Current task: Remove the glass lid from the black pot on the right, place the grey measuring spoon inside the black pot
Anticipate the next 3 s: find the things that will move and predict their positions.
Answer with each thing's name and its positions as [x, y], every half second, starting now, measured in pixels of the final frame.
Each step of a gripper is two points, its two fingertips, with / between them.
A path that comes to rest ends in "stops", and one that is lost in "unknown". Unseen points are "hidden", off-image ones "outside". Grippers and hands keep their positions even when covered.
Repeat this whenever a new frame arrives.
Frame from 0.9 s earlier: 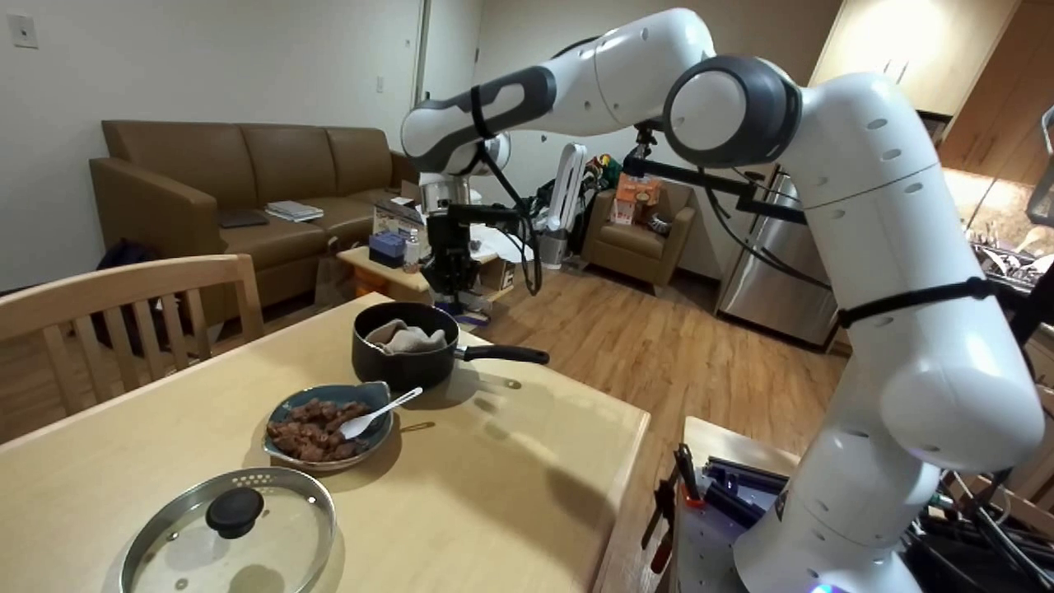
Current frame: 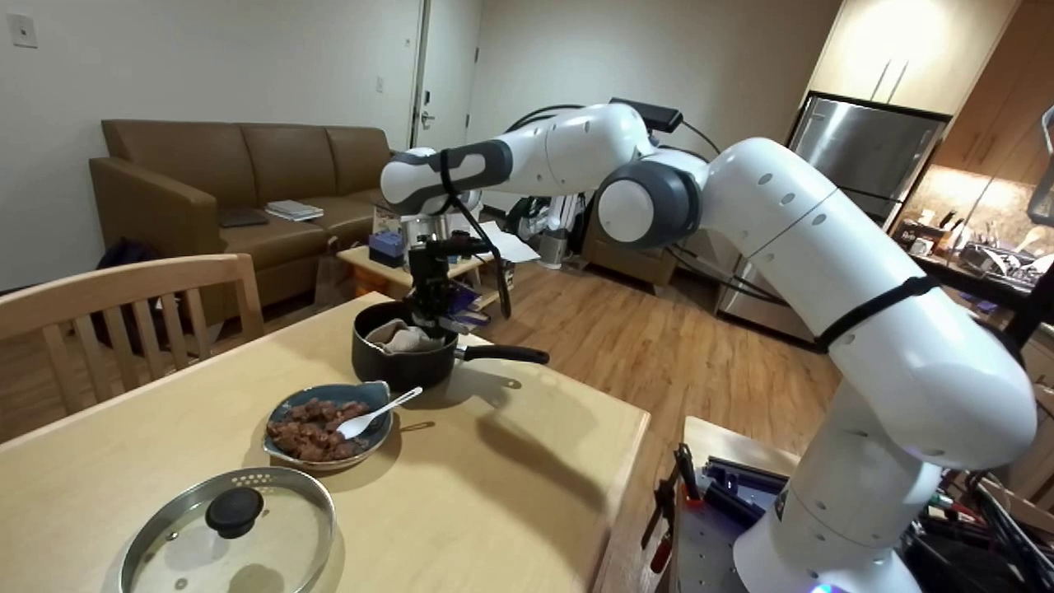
gripper: [440, 338]/[438, 339] [434, 340]/[432, 340] [452, 343]/[444, 345] [456, 330]/[433, 336] [460, 322]/[427, 329] [454, 288]/[413, 295] [444, 268]/[399, 276]

